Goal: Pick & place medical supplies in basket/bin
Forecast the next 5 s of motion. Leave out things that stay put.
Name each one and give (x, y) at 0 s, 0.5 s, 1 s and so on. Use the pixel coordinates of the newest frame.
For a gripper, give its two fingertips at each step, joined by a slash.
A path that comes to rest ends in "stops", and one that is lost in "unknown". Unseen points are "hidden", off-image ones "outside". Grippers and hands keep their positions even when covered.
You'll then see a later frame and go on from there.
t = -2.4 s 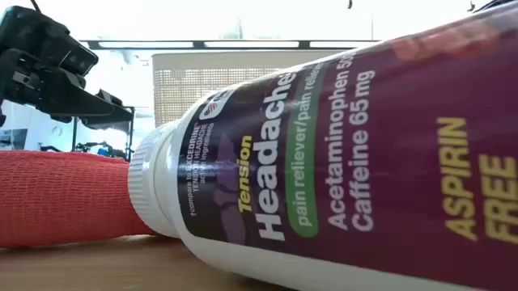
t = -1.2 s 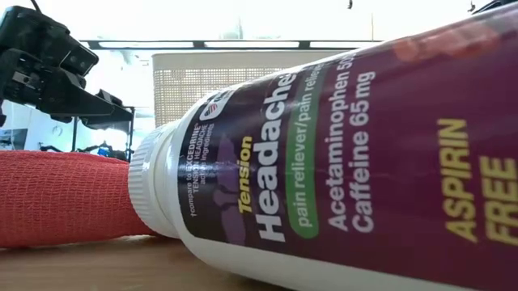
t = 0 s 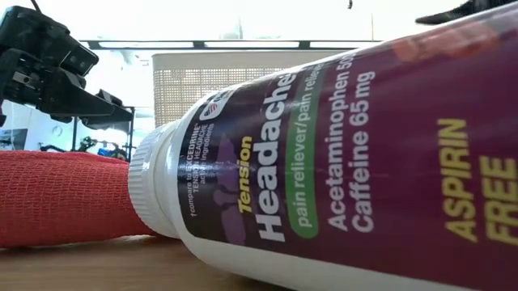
robot's right gripper: (413, 19)/(396, 66) outside outside (412, 39)/(421, 75) (461, 70)/(464, 88) (496, 113)/(466, 116) outside/(496, 144) outside/(493, 167) outside/(496, 178) outside/(489, 184) outside/(494, 173)

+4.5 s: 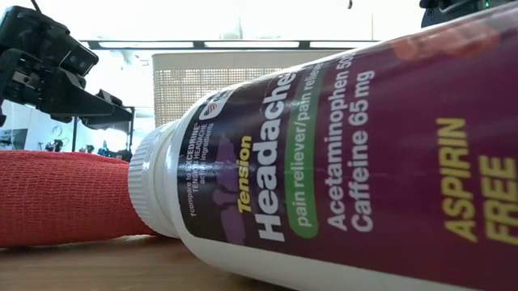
robot's left gripper: (126, 128)/(112, 123) (126, 128)/(112, 123) (126, 128)/(112, 123) (126, 128)/(112, 123) (126, 128)/(112, 123) (126, 128)/(112, 123) (126, 128)/(112, 123) (131, 131)/(120, 127) (144, 71)/(139, 48) (140, 75)/(139, 52) (139, 78)/(147, 57)
robot's right gripper: outside/(489, 184) outside/(494, 173) outside/(493, 174) outside/(512, 194) (516, 183)/(494, 177) (386, 14)/(385, 29) (298, 44)/(312, 49) (283, 3)/(298, 12) outside/(309, 6) (293, 0)/(312, 11) (296, 13)/(313, 20)

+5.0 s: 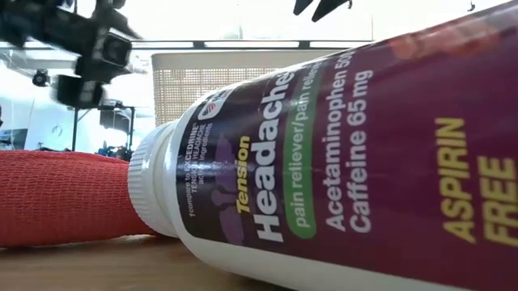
robot's left gripper: (139, 78)/(147, 57) (34, 110)/(49, 114) (39, 130)/(59, 133) (49, 152)/(69, 155) (38, 178)/(70, 179) (46, 183)/(67, 184) (85, 82)/(95, 83) outside (188, 23)/(200, 6) (53, 8)/outside outside
robot's right gripper: (296, 13)/(313, 20) (296, 13)/(312, 20) (296, 14)/(312, 20) (298, 20)/(313, 26) (298, 23)/(313, 27) (299, 26)/(314, 29) (311, 6)/(327, 12) (316, 1)/(332, 9) (328, 9)/(343, 16) (329, 18)/(343, 23) (325, 36)/(337, 39)

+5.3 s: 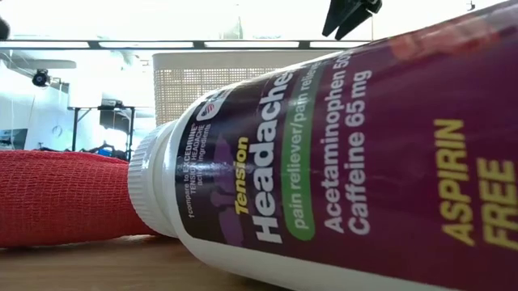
robot's left gripper: outside outside outside outside outside outside (243, 63)/(252, 55) (206, 26)/(217, 4) (185, 4)/outside (181, 16)/outside (183, 19)/outside
robot's right gripper: (324, 35)/(336, 39) (321, 33)/(334, 38) (320, 32)/(333, 38) (319, 27)/(332, 33) outside/(335, 5) outside outside (412, 40)/(431, 53) (448, 130)/(466, 142) (440, 178)/(457, 183) (438, 199)/(444, 198)

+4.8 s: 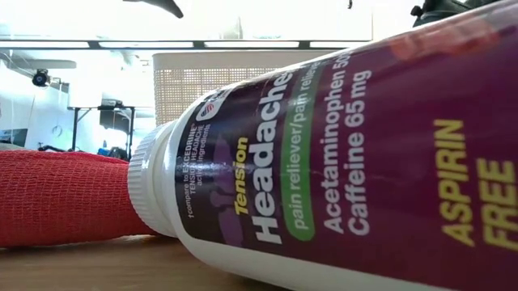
beige perforated basket: (264, 118) (264, 118) (264, 118) (264, 118) (264, 118) (264, 118) (264, 118) (264, 118) (266, 118) (274, 117) (276, 117)
robot's left gripper: (181, 15)/outside (182, 20)/outside (183, 25)/outside (173, 28)/outside (98, 64)/(67, 31) (132, 131)/(106, 138) (150, 161)/(128, 172) (149, 171)/(133, 179) (155, 181)/(144, 188) (163, 186)/(155, 191) (118, 85)/(111, 75)
robot's right gripper: (440, 186)/(449, 188) (430, 192)/(434, 194) outside/(361, 8) (300, 27)/(313, 40) (303, 2)/(313, 17) outside/(347, 5) outside/(344, 10) stops

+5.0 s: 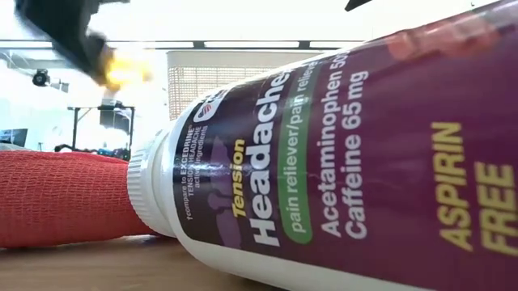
amber pill bottle: (127, 70) (220, 2) hidden hidden hidden hidden hidden hidden hidden hidden hidden
robot's left gripper: (118, 85)/(111, 75) (208, 16)/(218, 13) (222, 34)/(236, 23) outside (201, 6)/outside (196, 8)/outside (195, 7)/outside (193, 4)/outside (187, 7)/outside stops
robot's right gripper: outside/(345, 10) outside/(347, 10) outside/(440, 10) outside outside outside outside outside outside outside outside

